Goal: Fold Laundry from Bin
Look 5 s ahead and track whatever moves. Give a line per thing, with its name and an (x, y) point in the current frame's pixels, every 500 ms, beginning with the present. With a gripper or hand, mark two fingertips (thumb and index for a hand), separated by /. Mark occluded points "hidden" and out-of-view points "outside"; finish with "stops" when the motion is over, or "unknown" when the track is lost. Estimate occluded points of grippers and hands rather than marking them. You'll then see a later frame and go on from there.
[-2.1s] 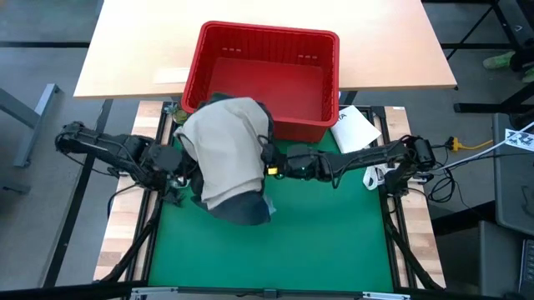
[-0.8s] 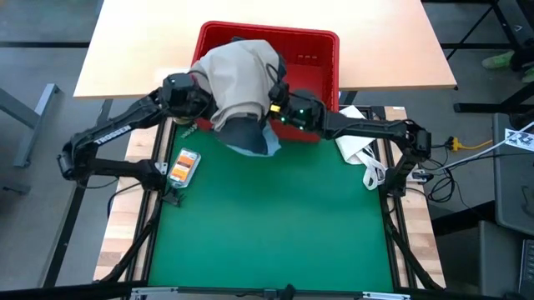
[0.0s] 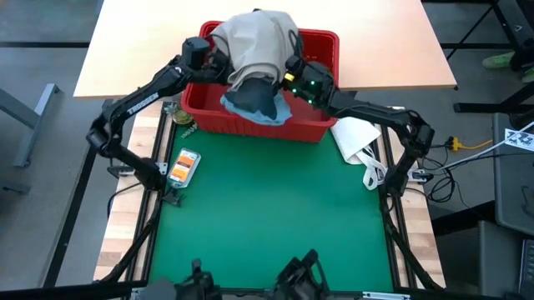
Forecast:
stack of folded cloths: (255, 67) (259, 69) (263, 72) (263, 79) (263, 81) stops
left gripper: (248, 71)/(246, 75) (253, 73)/(252, 77) (257, 76)/(256, 80) (255, 82)/(253, 86) (249, 85)/(246, 89) (236, 74)/(232, 78) (238, 66)/(235, 69) (245, 69)/(242, 72) (249, 79)/(246, 81) (248, 92)/(245, 95) (248, 77)/(245, 80)
right gripper: (264, 72)/(266, 67) (267, 73)/(268, 69) (269, 76)/(270, 72) (271, 84)/(271, 80) (274, 87)/(274, 82) (283, 92)/(283, 86) (295, 93)/(293, 88) (291, 85)/(289, 81) (282, 84)/(280, 81) (273, 99)/(272, 96) (270, 81)/(269, 77)
hand on the left: outside outside (220, 275)/(204, 263) (213, 272)/(200, 259) (205, 274)/(194, 259) (188, 276)/(181, 261) (200, 281)/(189, 267) (212, 282)/(199, 267) (217, 281)/(205, 266) (211, 281)/(202, 267) (216, 271)/(204, 257)
hand on the right: outside outside (297, 257)/(314, 252) (301, 254)/(318, 249) (300, 257)/(320, 250) (317, 260)/(334, 252) (340, 273)/(360, 253) (329, 273)/(350, 256) (311, 271)/(331, 260) (301, 272)/(319, 261) (297, 262)/(316, 251)

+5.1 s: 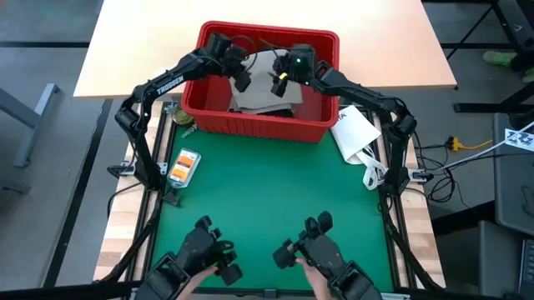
left gripper: (248, 73)/(245, 76) (258, 72)/(255, 73) (259, 78)/(256, 80) (256, 75)/(254, 77) (254, 72)/(252, 75) (252, 70)/(250, 73) (248, 68)/(245, 71) (251, 77)/(249, 79) (251, 77)/(249, 79) (219, 71)/(217, 73) (157, 106)/(156, 107)
right gripper: (270, 76)/(269, 73) (270, 77)/(270, 74) (271, 82)/(270, 78) (272, 79)/(271, 76) (274, 76)/(272, 73) (276, 74)/(274, 71) (283, 69)/(281, 66) (279, 83)/(277, 80) (277, 92)/(276, 89) (297, 90)/(297, 88) (344, 103)/(344, 100)
hand on the left: (218, 268)/(204, 254) (234, 249)/(219, 238) (234, 245)/(220, 233) (232, 243)/(218, 232) (230, 242)/(216, 231) (229, 245)/(214, 234) (224, 268)/(209, 253) (224, 275)/(211, 261) (224, 281)/(213, 268) outside outside
hand on the right: (296, 260)/(315, 248) (297, 239)/(315, 233) (298, 238)/(315, 231) (300, 234)/(317, 229) (302, 231)/(318, 226) (305, 232)/(321, 226) (315, 253)/(330, 242) (315, 270)/(328, 256) (315, 283)/(325, 268) outside outside

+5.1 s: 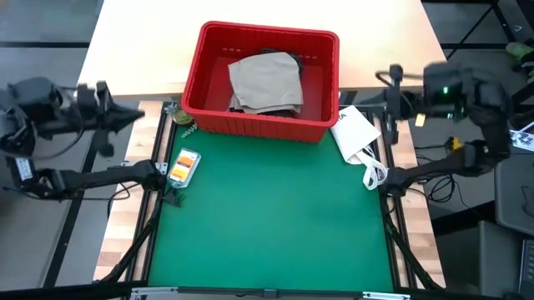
left gripper: (144, 112)/(143, 114) (176, 142)/(175, 144) (205, 155)/(204, 157) (207, 172)/(206, 173) (214, 164)/(213, 166) (215, 159)/(214, 161) (215, 159)/(214, 161) (214, 159)/(214, 161) (211, 156)/(211, 157) stops
right gripper: (354, 105)/(354, 103) (340, 152)/(340, 150) (329, 171)/(329, 167) (330, 170)/(330, 167) (330, 170)/(330, 167) (330, 170)/(330, 167) (331, 169)/(331, 166) stops

